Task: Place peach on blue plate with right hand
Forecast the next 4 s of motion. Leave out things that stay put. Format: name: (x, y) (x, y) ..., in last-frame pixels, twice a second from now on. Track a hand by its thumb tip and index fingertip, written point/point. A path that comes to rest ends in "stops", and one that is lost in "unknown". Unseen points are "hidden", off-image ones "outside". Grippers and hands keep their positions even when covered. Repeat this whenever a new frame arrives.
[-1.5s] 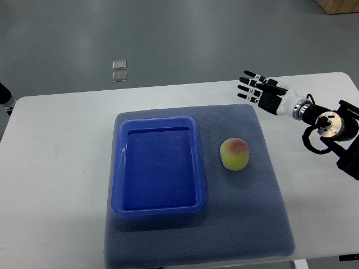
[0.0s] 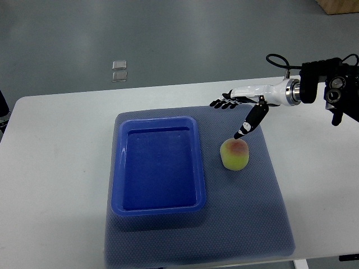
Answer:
yellow-red peach: (234, 154) (234, 154) (234, 154) (230, 146) (194, 146) (155, 156) (155, 163) stops
black and white robot hand: (235, 137)/(210, 105) (248, 161)/(220, 129) (242, 167)/(217, 134) (236, 160)/(215, 132) (201, 160)/(178, 135) (164, 169)/(139, 145) (164, 168)/(133, 138) (163, 136)/(140, 100) (216, 86)/(202, 66)

